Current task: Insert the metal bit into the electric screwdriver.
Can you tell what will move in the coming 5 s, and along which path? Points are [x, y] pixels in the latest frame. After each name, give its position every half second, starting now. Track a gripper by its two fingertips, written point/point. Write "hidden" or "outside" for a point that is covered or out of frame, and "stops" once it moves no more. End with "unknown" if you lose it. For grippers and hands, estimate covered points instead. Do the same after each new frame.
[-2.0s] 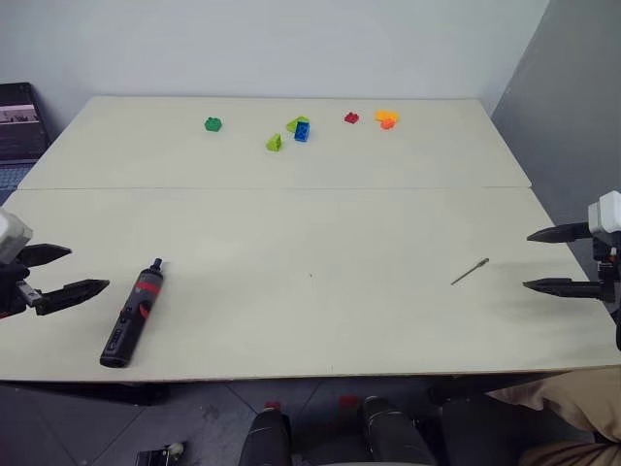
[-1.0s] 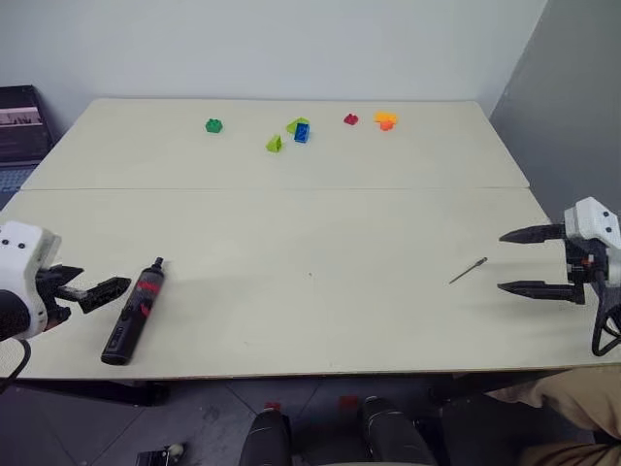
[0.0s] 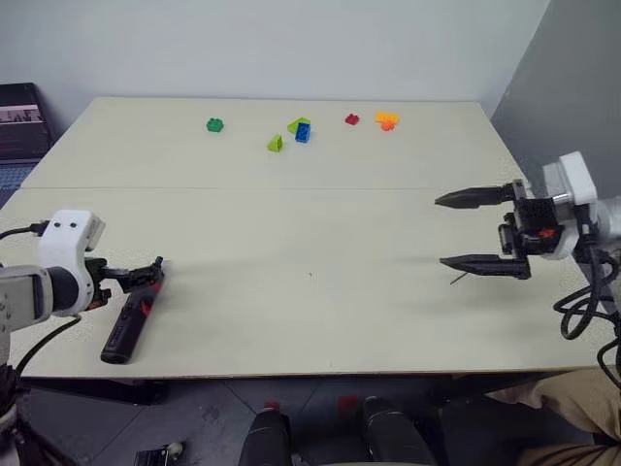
black and red electric screwdriver: [133, 315] [133, 315] [133, 315] [133, 315] [133, 315] [133, 315] [159, 293] [252, 228] [327, 187] [331, 210] [327, 227]
left gripper: [114, 269]/[164, 273] [129, 264]/[170, 276] [141, 259]/[179, 273] [142, 259]/[177, 272] [142, 258]/[176, 271] [145, 263]/[172, 273] [170, 248]/[194, 256] [257, 187]/[280, 195] [327, 147]/[348, 155] [329, 173]/[351, 183] [320, 193]/[343, 204]
right gripper: [435, 202]/[439, 260] [413, 206]/[424, 263] [403, 216]/[419, 279] [402, 220]/[419, 283] [401, 224]/[418, 287] [402, 226]/[418, 288] [406, 223]/[421, 285] [425, 203]/[429, 263] [439, 183]/[430, 240] [425, 184]/[413, 238] [416, 196]/[405, 248]

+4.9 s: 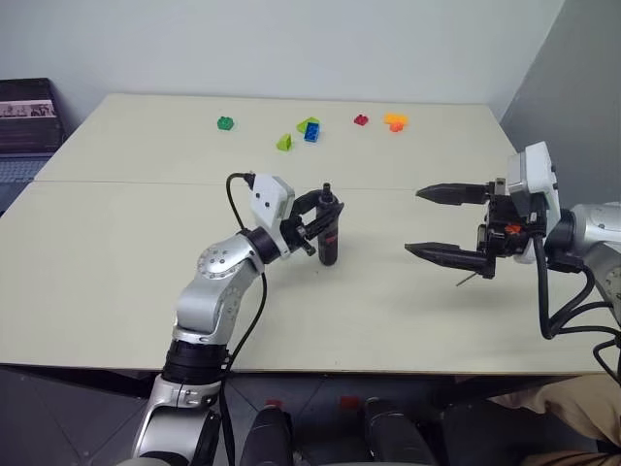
black and red electric screwdriver: [328, 226] [322, 229] [331, 229] [329, 230] [338, 224] [350, 217] [359, 215] [355, 223] [353, 221] [346, 215] [340, 209]
thin metal bit: [471, 271] [471, 271] [471, 271] [471, 271] [462, 252] [452, 229] [441, 196] [406, 136] [379, 117] [366, 116] [352, 116]
left gripper: [322, 192]/[344, 204] [312, 196]/[335, 207] [330, 195]/[350, 209] [327, 196]/[348, 209] [334, 190]/[357, 202] [345, 181]/[368, 193] [354, 178]/[378, 189] [352, 189]/[375, 199] [347, 187]/[372, 195] [340, 182]/[364, 189] [333, 177]/[357, 183]
right gripper: [415, 194]/[405, 247] [417, 205]/[408, 255] [459, 241]/[477, 282] [463, 247]/[485, 288] [458, 237]/[474, 266] [451, 222]/[458, 238] [441, 200]/[441, 204] [402, 147]/[399, 151] [376, 129]/[374, 134] [363, 129]/[360, 133] [350, 128]/[347, 132]

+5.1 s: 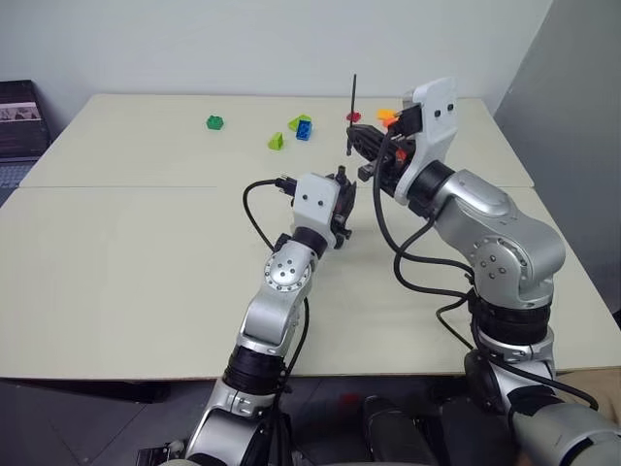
thin metal bit: [352, 116] [348, 120] [345, 125] [342, 129] [340, 127] [340, 125] [343, 130] [343, 129] [343, 129] [343, 136] [342, 140]
right gripper: [350, 128]/[347, 132] [347, 132]/[344, 136] [343, 136]/[340, 140] [341, 140]/[338, 144] [340, 138]/[336, 142] [340, 137]/[336, 141] [343, 141]/[340, 144] [343, 140]/[340, 144] [343, 141]/[340, 145] [343, 148]/[339, 152] [342, 151]/[338, 155]

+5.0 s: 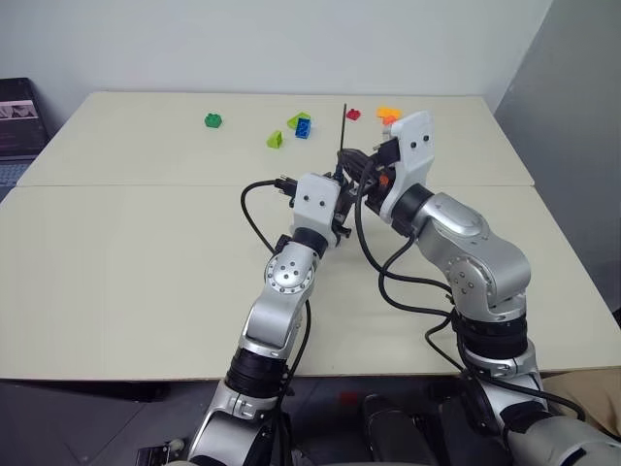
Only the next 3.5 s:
black and red electric screwdriver: [336, 207] [336, 207] [336, 206] [335, 201] [309, 203] [311, 219] [310, 219] [306, 218]
thin metal bit: [342, 140] [343, 139] [341, 137] [343, 135] [354, 192] [369, 239] [368, 241] [364, 241]
left gripper: [330, 175]/[355, 182] [330, 175]/[354, 182] [329, 173]/[353, 179] [330, 169]/[355, 176] [323, 190]/[327, 210] [336, 216]/[332, 241] [320, 202]/[322, 244] [230, 175]/[240, 217]
right gripper: [342, 151]/[338, 155] [360, 133]/[329, 147] [395, 116]/[354, 140] [437, 120]/[399, 155] [472, 171]/[451, 222] [479, 199]/[467, 254] [475, 205]/[465, 259] [475, 212]/[465, 262]

